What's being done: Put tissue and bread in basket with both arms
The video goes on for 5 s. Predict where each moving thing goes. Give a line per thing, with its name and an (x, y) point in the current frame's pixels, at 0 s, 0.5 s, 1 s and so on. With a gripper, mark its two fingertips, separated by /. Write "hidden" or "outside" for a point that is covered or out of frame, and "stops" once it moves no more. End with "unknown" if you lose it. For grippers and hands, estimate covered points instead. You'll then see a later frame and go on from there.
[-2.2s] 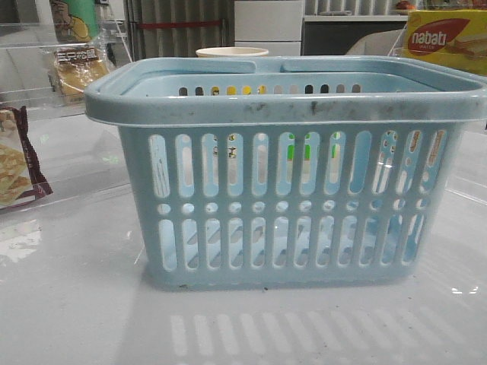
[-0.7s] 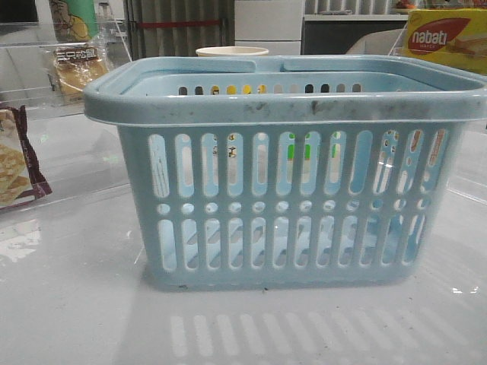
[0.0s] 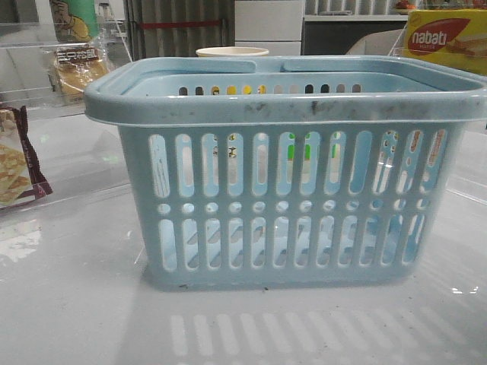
small black tissue pack: hidden hidden hidden hidden hidden hidden hidden (259, 239) (289, 233) (297, 232) (297, 232)
right gripper: outside outside outside outside outside (476, 47)/(485, 43) outside (279, 13)/(345, 10) outside outside outside

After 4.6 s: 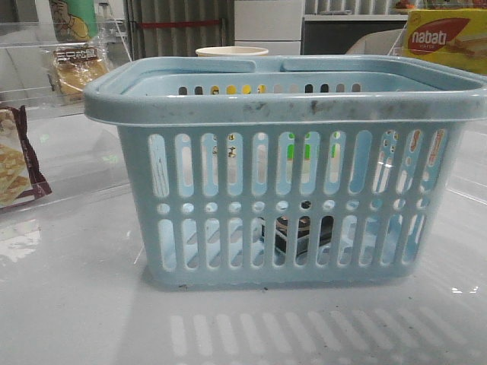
small black tissue pack: (297, 232) (297, 232) (297, 232) (297, 232) (297, 232) (297, 232) (297, 232) (305, 232) (310, 233) stops
bread in clear wrapper: (79, 71) (79, 69) (79, 68) hidden hidden hidden (249, 102) (244, 169) (246, 176) stops
left gripper: outside outside (91, 70)/(32, 61) outside outside outside (262, 18)/(209, 11) outside outside outside outside

